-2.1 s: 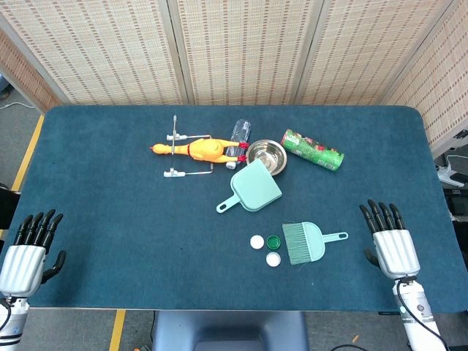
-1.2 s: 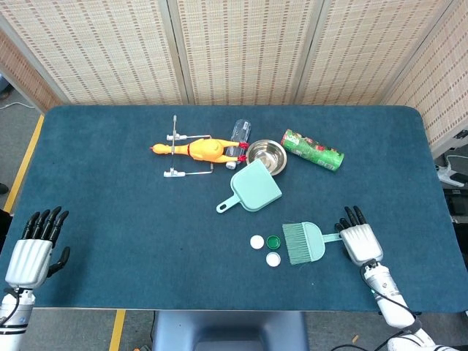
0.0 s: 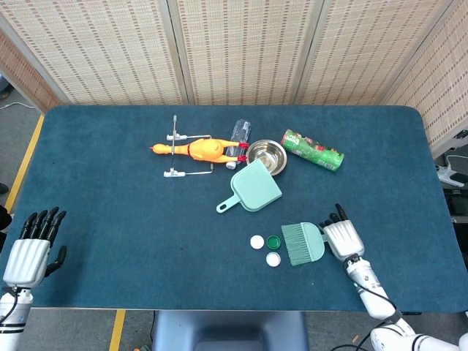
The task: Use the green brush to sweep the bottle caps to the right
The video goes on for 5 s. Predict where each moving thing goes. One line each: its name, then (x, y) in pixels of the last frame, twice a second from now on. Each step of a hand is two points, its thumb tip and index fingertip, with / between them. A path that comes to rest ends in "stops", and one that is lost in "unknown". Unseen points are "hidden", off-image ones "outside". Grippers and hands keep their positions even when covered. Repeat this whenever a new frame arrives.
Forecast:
green hand brush: (309, 243) (312, 236) (292, 240) (270, 245) (279, 246) (309, 232) (357, 222) (336, 215) (274, 229) (266, 234) (296, 224)
green bottle cap: (273, 242) (273, 242) hidden hidden hidden hidden hidden hidden (350, 217) stops
white bottle cap: (257, 242) (257, 242) hidden hidden (263, 235) (269, 233) (263, 235) (263, 235) hidden hidden hidden
white bottle cap: (273, 259) (273, 259) hidden hidden hidden (283, 258) (279, 261) (279, 261) (279, 261) (279, 261) (282, 263)
left robot hand: (64, 247)/(64, 212) (66, 248)/(67, 213) (68, 250)/(69, 215) (68, 251)/(70, 216) (69, 251)/(72, 216) (72, 252)/(76, 217) stops
right robot hand: (328, 241)/(321, 225) (332, 239)/(325, 220) (307, 236)/(299, 222) (277, 235)/(268, 227) (291, 235)/(285, 220) (322, 226)/(316, 208) (370, 218)/(366, 199) (347, 209)/(338, 197) (285, 221)/(277, 209) (279, 227)/(273, 211) (308, 218)/(302, 202)

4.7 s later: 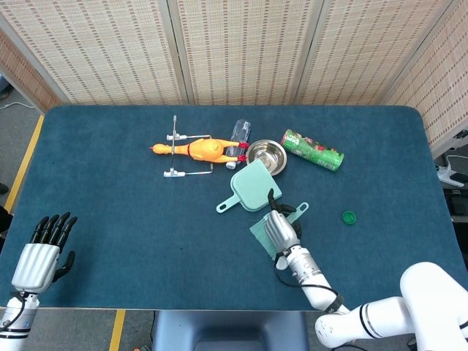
green hand brush: (275, 230) (309, 219) (342, 213) (330, 220) (293, 252) (292, 259) (317, 240) (333, 222) (296, 238) (289, 241) (314, 232)
white bottle cap: (282, 263) (282, 263) (282, 263) (282, 263) hidden hidden (297, 250) (293, 257) hidden hidden hidden
left robot hand: (72, 252)/(76, 218) (75, 252)/(79, 218) (78, 253)/(84, 219) (80, 253)/(85, 220) (79, 253)/(84, 220) (79, 254)/(85, 220) (81, 254)/(87, 221) (82, 254)/(88, 220) (81, 254)/(87, 221) (81, 254)/(86, 221) (85, 256)/(91, 223)
right robot hand: (288, 224)/(282, 208) (322, 215)/(316, 198) (356, 209)/(351, 192) (341, 215)/(334, 201) (303, 241)/(294, 229) (303, 248)/(295, 235) (330, 231)/(321, 217) (346, 214)/(339, 201) (307, 227)/(300, 216) (302, 232)/(293, 220) (328, 224)/(319, 212)

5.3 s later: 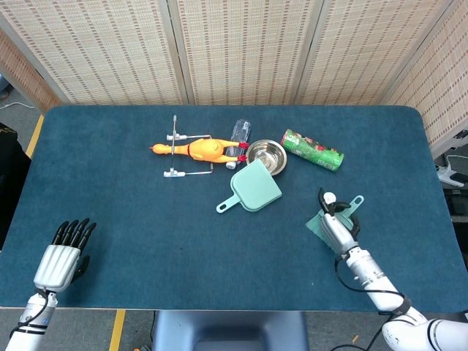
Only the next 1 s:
green hand brush: (333, 224) (358, 208) (317, 232)
right robot hand: (347, 218)/(338, 205) (374, 203)/(366, 188) (333, 227)/(325, 214)

